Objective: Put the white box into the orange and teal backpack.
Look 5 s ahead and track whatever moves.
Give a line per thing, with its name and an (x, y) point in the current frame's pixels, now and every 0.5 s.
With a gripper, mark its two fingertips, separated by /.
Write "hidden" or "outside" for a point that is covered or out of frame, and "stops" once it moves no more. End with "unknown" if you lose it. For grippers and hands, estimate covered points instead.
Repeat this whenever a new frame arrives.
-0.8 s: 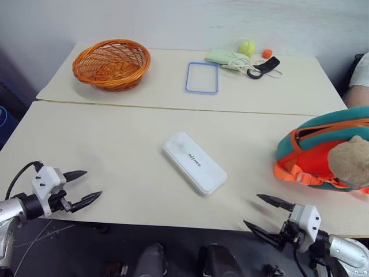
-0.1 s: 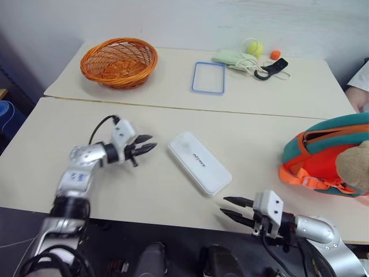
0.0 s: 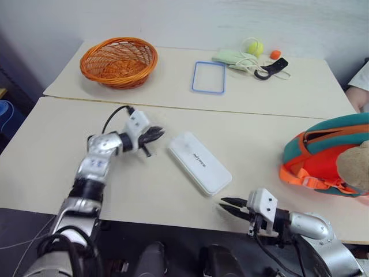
white box: (200, 163) (200, 163) (205, 167) (209, 168) (207, 168) (200, 159) (193, 149) (185, 167) (183, 168) (168, 151) (139, 139)
orange and teal backpack: (336, 155) (336, 155) (336, 155) (336, 155) (336, 155) (336, 155) (336, 155) (336, 155) (331, 150) (320, 142) (269, 136)
beige plush keychain: (357, 164) (357, 164) (357, 164) (357, 164) (357, 164) (357, 164) (357, 164) (357, 164) (330, 146) (290, 116) (217, 115)
left gripper: (163, 128)/(165, 132) (179, 132)/(179, 134) (170, 158)/(171, 160) (156, 168)/(155, 169) (184, 160)/(180, 166) (182, 157)/(179, 161) (181, 154)/(178, 156) (172, 174)/(170, 168) (169, 177)/(167, 169) (159, 161)/(156, 155) (133, 148)/(130, 144)
right gripper: (220, 199)/(219, 203) (224, 187)/(224, 189) (241, 173)/(241, 175) (245, 170)/(245, 171) (242, 167)/(242, 169) (250, 172)/(244, 180) (258, 178)/(246, 191) (336, 191)/(318, 211) (342, 175)/(325, 190) (291, 149)/(275, 159) (234, 153)/(220, 165)

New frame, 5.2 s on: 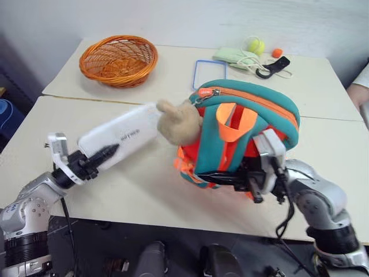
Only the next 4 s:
white box: (124, 136) (128, 101) (178, 120) (224, 123) hidden hidden hidden hidden hidden
orange and teal backpack: (239, 134) (248, 127) (253, 133) (259, 140) (254, 141) (254, 137) (250, 133) (239, 129) (236, 129)
beige plush keychain: (179, 122) (210, 120) (217, 134) (212, 144) (196, 144) (207, 139) (208, 136) (171, 106) (160, 140)
left gripper: (119, 144)/(116, 141) (124, 118)/(120, 112) (167, 133)/(164, 125) (219, 133)/(218, 124) (219, 134)/(221, 117) (166, 143)/(167, 114) (214, 144)/(208, 118) (175, 105)/(168, 92) (165, 140)/(160, 130)
right gripper: (210, 162)/(197, 175) (243, 150)/(235, 161) (245, 157)/(236, 169) (242, 163)/(234, 176) (238, 166)/(229, 180) (234, 160)/(224, 172) (231, 155)/(220, 167) (227, 148)/(216, 159) (229, 151)/(219, 162)

